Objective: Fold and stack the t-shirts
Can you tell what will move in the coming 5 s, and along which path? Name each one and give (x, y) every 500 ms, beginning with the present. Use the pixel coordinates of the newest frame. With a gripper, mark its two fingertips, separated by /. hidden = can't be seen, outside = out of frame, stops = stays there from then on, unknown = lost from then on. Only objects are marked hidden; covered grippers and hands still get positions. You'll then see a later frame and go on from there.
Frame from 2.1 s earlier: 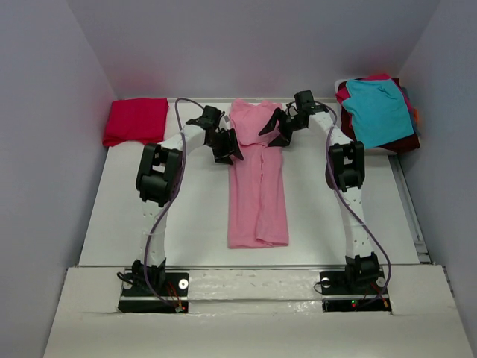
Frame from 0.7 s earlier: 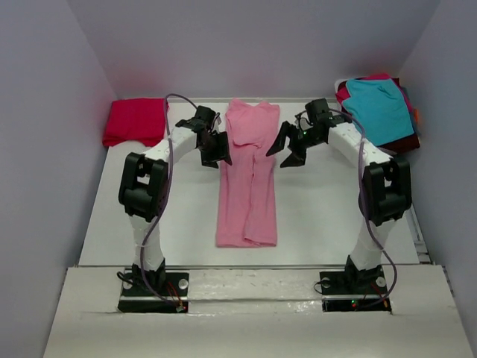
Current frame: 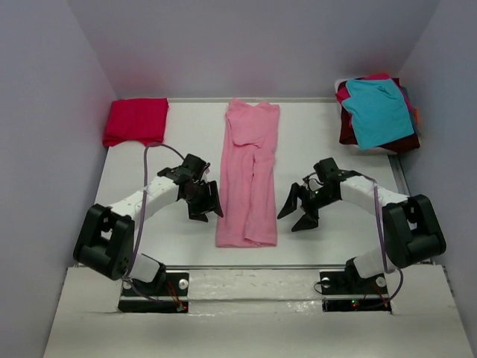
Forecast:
robot's left gripper: (208, 220)/(222, 215) (210, 226)/(224, 221) (218, 226)/(232, 222) (222, 225)/(235, 221) (221, 225)/(235, 222) (212, 245)/(227, 241) (214, 246)/(229, 241) (214, 246)/(229, 241) (216, 246)/(230, 241) (217, 245)/(231, 240) (219, 243)/(230, 239)
robot's right gripper: (277, 218)/(290, 231) (275, 234)/(288, 246) (267, 237)/(279, 249) (261, 238)/(273, 250) (261, 234)/(274, 245) (267, 245)/(281, 256) (263, 243)/(276, 254) (266, 237)/(279, 247) (268, 237)/(280, 246) (266, 232)/(278, 241) (264, 230)/(273, 238)

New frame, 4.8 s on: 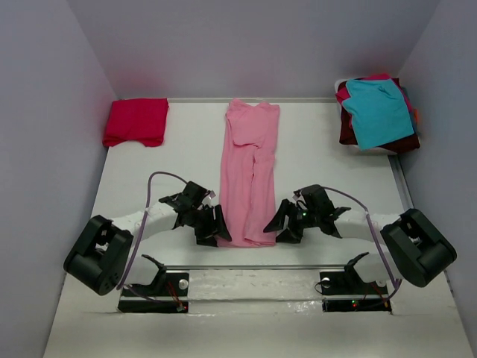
pink t-shirt: (249, 175) (249, 175) (249, 175) (249, 175) (249, 175) (249, 175) (249, 176) (251, 181) (252, 185) (254, 187) (254, 180)
robot's left gripper: (218, 244)/(231, 239) (221, 242)/(226, 240) (221, 242)/(226, 240) (221, 242)/(226, 240) (221, 242)/(225, 240) (221, 242)/(225, 241) (222, 242)/(223, 242) (224, 244)/(224, 244) (224, 250)/(225, 250) (221, 254)/(221, 254) (233, 229)/(233, 229)
robot's right gripper: (264, 230)/(274, 239) (268, 233)/(276, 240) (266, 237)/(275, 244) (269, 235)/(276, 242) (266, 234)/(273, 240) (269, 236)/(272, 239) (272, 237)/(272, 237) (273, 238)/(273, 238) (280, 244)/(280, 244) (288, 252)/(288, 252) (280, 235)/(280, 235)

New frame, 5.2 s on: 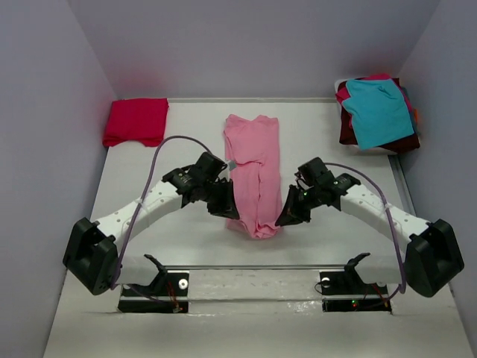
pink t-shirt: (253, 175) (251, 169) (251, 163) (251, 158) stops
robot's left gripper: (238, 217)/(238, 217) (229, 185)/(230, 185) (237, 169)/(237, 169) (234, 159)/(234, 159) (228, 162)/(231, 162) (223, 158)/(236, 155) (227, 147)/(239, 145) (236, 163)/(237, 162) (237, 169)/(238, 169) (239, 159)/(241, 159) (237, 155)/(238, 155)
robot's right gripper: (276, 225)/(276, 225) (271, 190)/(271, 190) (272, 166)/(272, 166) (273, 161)/(273, 161) (274, 161)/(276, 162) (268, 152)/(283, 161) (277, 151)/(278, 151) (272, 167)/(272, 167) (269, 166)/(269, 166) (266, 161)/(266, 161) (265, 157)/(265, 157)

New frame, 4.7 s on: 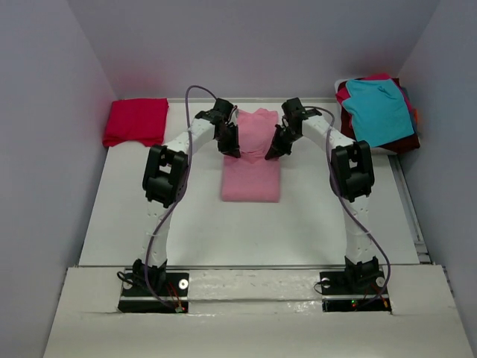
robot's left gripper: (239, 157)/(240, 157) (235, 156)/(237, 155) (235, 155)/(237, 155) (235, 155)/(237, 154) (235, 155)/(237, 154) (235, 155)/(236, 155) (235, 155)/(236, 155) (234, 155)/(235, 154) (234, 155)/(235, 154) (234, 155)/(235, 155) (222, 145)/(235, 144)
robot's right gripper: (266, 158)/(266, 158) (266, 156)/(266, 156) (271, 148)/(271, 148) (275, 156)/(275, 156) (273, 171)/(273, 171) (270, 160)/(270, 160) (267, 161)/(267, 161) (275, 157)/(275, 157) (277, 145)/(277, 145) (275, 144)/(280, 148) (280, 128)/(294, 136)

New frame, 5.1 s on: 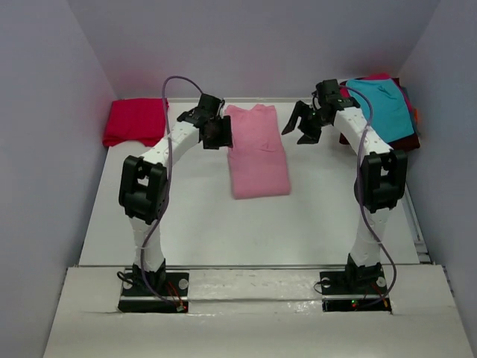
robot's left gripper: (220, 148)/(233, 146) (224, 199)/(238, 194) (230, 197)/(243, 192) (235, 202)/(247, 195) (234, 202)/(246, 194) (230, 191)/(242, 184) (237, 199)/(248, 192) (238, 199)/(249, 192) (236, 196)/(248, 190) (238, 192)/(246, 188) (241, 191)/(242, 191)
robot's right gripper: (282, 134)/(296, 142) (283, 184)/(298, 196) (279, 187)/(292, 199) (277, 187)/(288, 200) (277, 187)/(286, 199) (278, 179)/(288, 190) (278, 179)/(288, 190) (279, 181)/(290, 191) (281, 182)/(291, 191) (282, 181)/(291, 189) (284, 187)/(284, 187)

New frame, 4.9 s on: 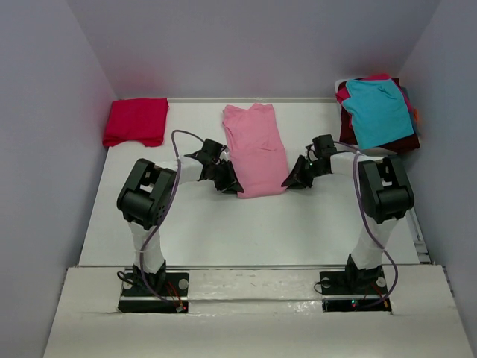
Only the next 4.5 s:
pink t-shirt: (256, 151) (255, 154) (254, 180) (254, 180) (253, 166) (251, 147) (252, 140) (252, 146) (254, 167) (256, 188)
robot's left gripper: (241, 191)/(243, 191) (239, 194)/(239, 194) (234, 223)/(234, 223) (231, 216)/(231, 216) (237, 187)/(237, 187) (234, 146)/(234, 146) (236, 133)/(236, 133) (233, 168)/(233, 168) (239, 214)/(239, 214) (239, 216)/(239, 216)
robot's right gripper: (284, 186)/(285, 187) (280, 191)/(281, 191) (278, 220)/(278, 221) (280, 217)/(280, 217) (272, 192)/(273, 192) (269, 158)/(269, 158) (273, 138)/(273, 138) (277, 167)/(278, 168) (279, 214)/(279, 214) (281, 218)/(282, 218)

